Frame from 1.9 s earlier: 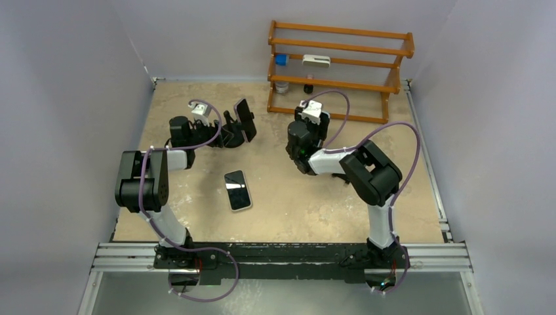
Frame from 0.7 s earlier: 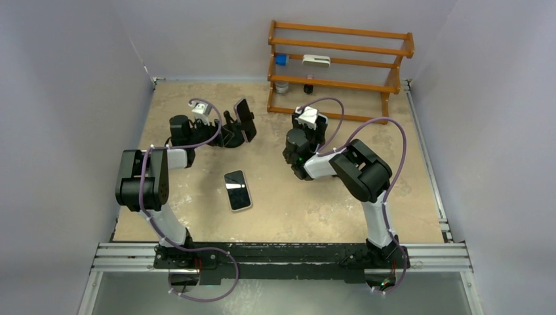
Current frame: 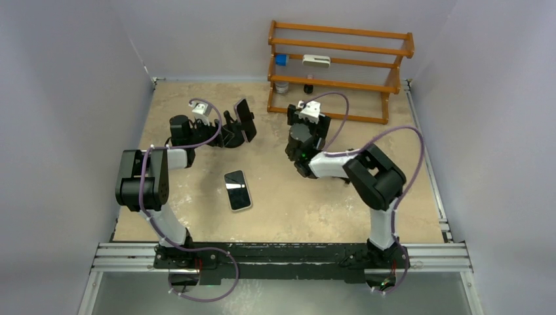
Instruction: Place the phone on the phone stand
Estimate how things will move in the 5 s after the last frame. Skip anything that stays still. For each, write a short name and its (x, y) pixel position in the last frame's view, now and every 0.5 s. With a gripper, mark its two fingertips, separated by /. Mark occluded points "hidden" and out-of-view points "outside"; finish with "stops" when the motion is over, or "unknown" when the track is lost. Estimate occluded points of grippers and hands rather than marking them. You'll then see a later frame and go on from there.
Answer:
black phone with pale rim: (238, 191) (238, 191) (238, 191) (238, 191) (238, 191) (238, 191) (238, 191) (241, 192) (266, 191) (291, 173) (317, 162)
robot's left gripper: (221, 130)/(233, 134) (220, 129)/(233, 132) (204, 130)/(218, 131) (198, 130)/(212, 129) (197, 130)/(211, 128) (198, 129)/(211, 128) (197, 130)/(211, 128) (198, 129)/(211, 128) (199, 129)/(212, 127) stops
robot's right gripper: (301, 109)/(325, 116) (282, 123)/(311, 123) (234, 176)/(255, 161) (217, 182)/(238, 169) (221, 188)/(242, 175) (222, 186)/(244, 174) (225, 189)/(244, 179) (228, 189)/(245, 181) (255, 182)/(273, 178) (295, 153)/(314, 157) (327, 153)/(343, 162)

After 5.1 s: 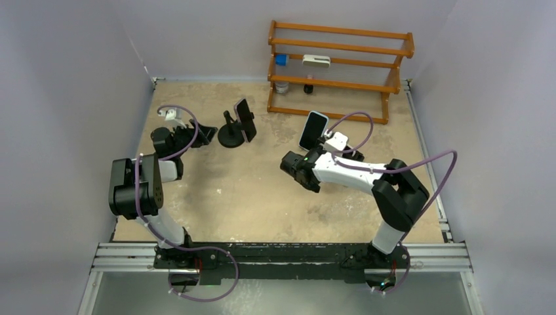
black phone with pale rim: (325, 162) (344, 161) (349, 164) stops
robot's left gripper: (204, 129)/(216, 128) (206, 130)/(217, 129) (207, 130)/(218, 129) (208, 130)/(219, 129) (208, 131)/(219, 130) (208, 131)/(219, 130) (209, 131)/(220, 130) (210, 131)/(221, 130) (212, 131)/(223, 130) stops
robot's right gripper: (333, 150)/(349, 159) (347, 144)/(365, 156) (351, 143)/(368, 156) (355, 146)/(372, 160) (356, 146)/(373, 160) (343, 142)/(363, 157) (340, 83)/(357, 108) (353, 51)/(357, 80) (356, 53)/(359, 83) (364, 48)/(369, 78) (339, 82)/(359, 101)

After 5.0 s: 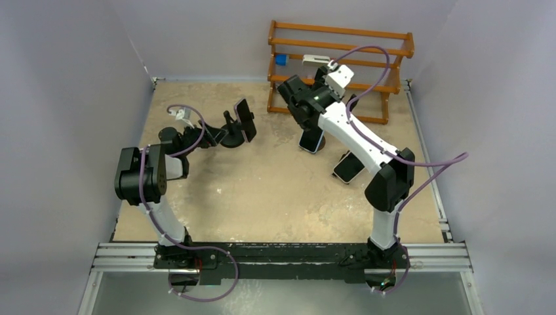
robot's right gripper: (337, 83)/(358, 101) (324, 85)/(349, 100) (321, 78)/(352, 88) (362, 118)/(386, 135) (367, 140)/(388, 157) (357, 139)/(378, 154) (356, 145)/(377, 160) (356, 147)/(374, 162) (356, 148)/(373, 161) (357, 148)/(374, 160) (352, 147)/(371, 157)

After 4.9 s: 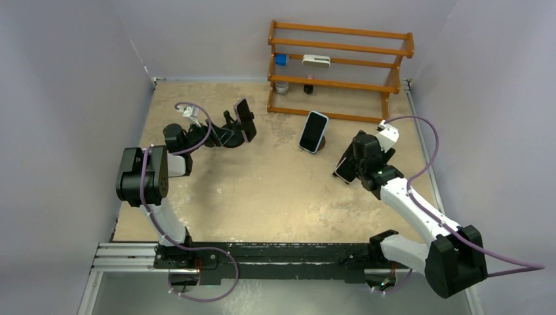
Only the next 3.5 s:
robot's left gripper: (222, 129)/(233, 131) (222, 129)/(233, 131) (222, 130)/(234, 131) (223, 130)/(234, 132) (223, 130)/(234, 132) (223, 131)/(234, 132) (213, 130)/(227, 130) (210, 134)/(228, 135)
robot's right gripper: (353, 148)/(372, 158) (348, 145)/(368, 154) (348, 147)/(368, 156) (347, 147)/(366, 156) (346, 146)/(367, 155) (344, 138)/(368, 149) (344, 128)/(369, 139) (302, 127)/(328, 126)

